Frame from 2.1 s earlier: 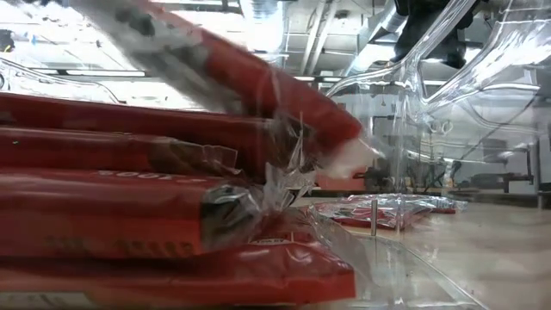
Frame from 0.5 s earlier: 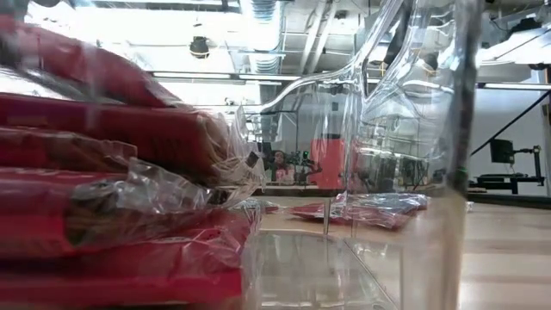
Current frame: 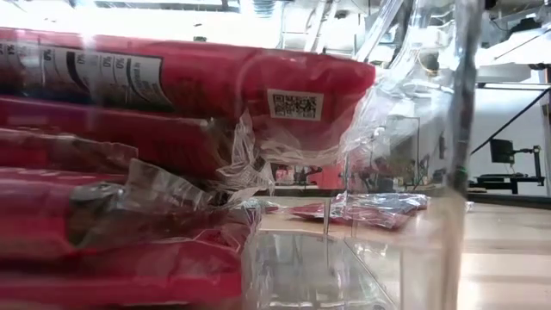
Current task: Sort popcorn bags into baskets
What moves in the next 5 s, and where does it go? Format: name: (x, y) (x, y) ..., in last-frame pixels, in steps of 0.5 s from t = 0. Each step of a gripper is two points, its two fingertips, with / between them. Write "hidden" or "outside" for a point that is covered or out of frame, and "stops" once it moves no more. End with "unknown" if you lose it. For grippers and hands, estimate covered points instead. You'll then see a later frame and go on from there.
red popcorn bag: (379, 204) (379, 204) (288, 206) (285, 206) (281, 206) (273, 205) (265, 198) (259, 186) (254, 174) (245, 88) (239, 7)
red popcorn bag: (353, 214) (353, 214) (319, 220) stops
robot's left gripper: outside (121, 2)/outside (146, 52)/(164, 34) (180, 106)/(197, 93) (187, 163)/(204, 150) (205, 173)/(222, 159) (203, 182)/(220, 169) (227, 195)/(242, 179) (245, 183)/(246, 182) (255, 77)/(255, 77) outside
robot's right gripper: (391, 80)/(396, 88) (463, 186)/(471, 181) (338, 193)/(343, 193) (314, 164)/(318, 165) (334, 201)/(337, 201) (313, 183)/(315, 184) (312, 207)/(315, 207) (314, 208)/(316, 208) (316, 196)/(318, 196) (336, 50)/(338, 59) outside/(320, 7)

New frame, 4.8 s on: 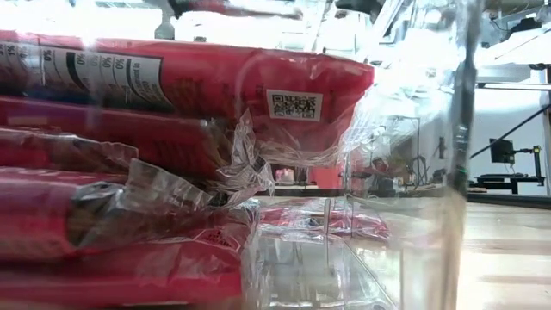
robot's right gripper: outside/(335, 9) outside/(297, 4) outside outside/(294, 7) outside outside outside outside outside outside outside

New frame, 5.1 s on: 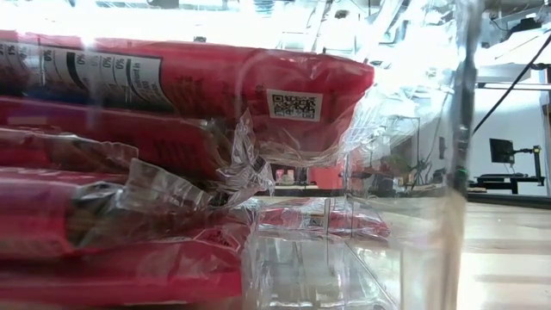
clear plastic basket: (234, 157) (234, 157) (234, 157) (234, 157) (234, 157) (234, 157) (235, 157) (237, 157) (224, 157) (187, 157) (179, 157)
red popcorn bag: (185, 90) (185, 90) (185, 90) (185, 90) (185, 90) (185, 90) (186, 91) (188, 93) (180, 96) (158, 101) (153, 104)
red popcorn bag: hidden hidden hidden hidden hidden (119, 24) (95, 29) (55, 37) (40, 39) (46, 48) (71, 49)
red popcorn bag: (121, 141) (121, 141) (121, 141) (121, 141) (121, 141) (121, 141) (121, 142) (123, 143) (116, 145) (104, 150) (102, 151)
red popcorn bag: (67, 153) (67, 153) (67, 153) (67, 153) (67, 153) (67, 153) (68, 153) (69, 153) (60, 155) (39, 158) (34, 159)
red popcorn bag: (95, 211) (95, 211) (95, 211) (95, 211) (95, 211) (95, 211) (96, 211) (98, 212) (87, 212) (71, 210) (67, 209)
red popcorn bag: (127, 267) (127, 267) (127, 267) (127, 267) (127, 267) (127, 267) (128, 267) (130, 268) (119, 266) (103, 259) (100, 257)

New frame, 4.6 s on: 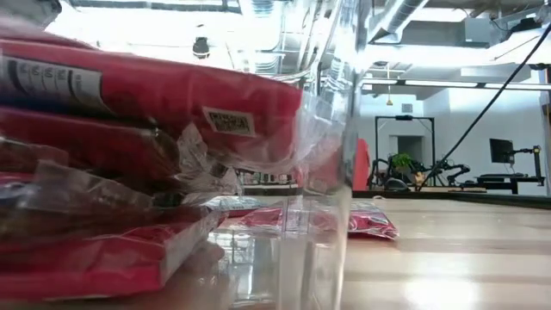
red popcorn bag: (47, 50) (77, 49) (108, 48) (119, 52) (129, 57) (138, 60) stops
red popcorn bag: (319, 220) (319, 220) (319, 220) (319, 220) (319, 220) (322, 220) (328, 220) (328, 220) (330, 220) stops
robot's left gripper: outside (27, 31)/outside (114, 83)/(146, 42) (124, 126)/(156, 92) (132, 150)/(153, 128) (150, 147)/(159, 138) (142, 164)/(174, 139) (165, 189)/(194, 162) (206, 202)/(234, 173) (215, 194)/(217, 193) (232, 128)/(232, 128)
robot's right gripper: outside outside (387, 148)/(410, 162) (316, 101)/(332, 129) (260, 140)/(262, 142) (247, 203)/(248, 204) (254, 198)/(254, 198) (251, 195)/(252, 196) (249, 193)/(249, 193) (247, 191)/(248, 192) (287, 82)/(290, 88)

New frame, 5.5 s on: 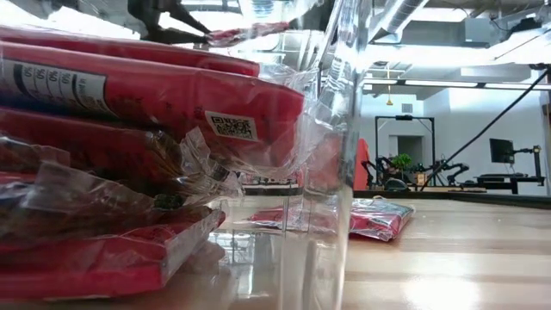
red popcorn bag: (247, 34) (248, 26) (253, 33) (295, 18) (283, 26) (257, 37) (255, 44) (256, 51) (256, 58) (265, 42) (274, 23)
robot's left gripper: (217, 32)/(217, 32) (217, 24)/(217, 24) (220, 33)/(221, 29) (220, 45)/(225, 8) (223, 40)/(223, 5) (230, 46)/(231, 11) (247, 43)/(248, 15) (247, 35)/(247, 33) (248, 48)/(248, 46) outside outside
robot's right gripper: outside/(290, 28) (256, 12)/(264, 42) (255, 27)/(255, 28) (313, 5)/(313, 5) (310, 36)/(310, 35) (285, 46)/(284, 43) (274, 54)/(273, 51) (279, 48)/(278, 40) (337, 33)/(344, 33) (420, 68)/(423, 78) (426, 54)/(424, 68)

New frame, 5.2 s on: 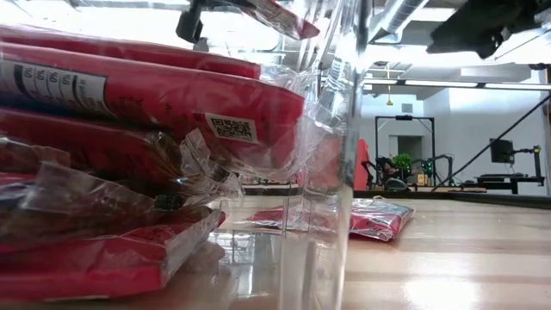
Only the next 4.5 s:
red popcorn bag: (277, 16) (277, 18) (280, 12) (159, 12) (104, 20) (108, 24) (142, 29) (151, 30) stops
red popcorn bag: (334, 219) (334, 219) (334, 219) (334, 219) (334, 219) (334, 219) (334, 219) (334, 219) (311, 217) (286, 210)
robot's left gripper: (259, 2)/outside (258, 9)/(259, 8) outside outside outside outside (37, 12)/outside (50, 28)/outside (69, 47)/outside (142, 78)/(171, 42)
robot's right gripper: (427, 39)/(423, 53) (431, 0)/(426, 17) outside (397, 4)/(398, 21) (386, 24)/(389, 37) (386, 23)/(389, 39) (376, 53)/(380, 70) (386, 154)/(387, 157) (374, 215)/(375, 215) (288, 169)/(291, 171)

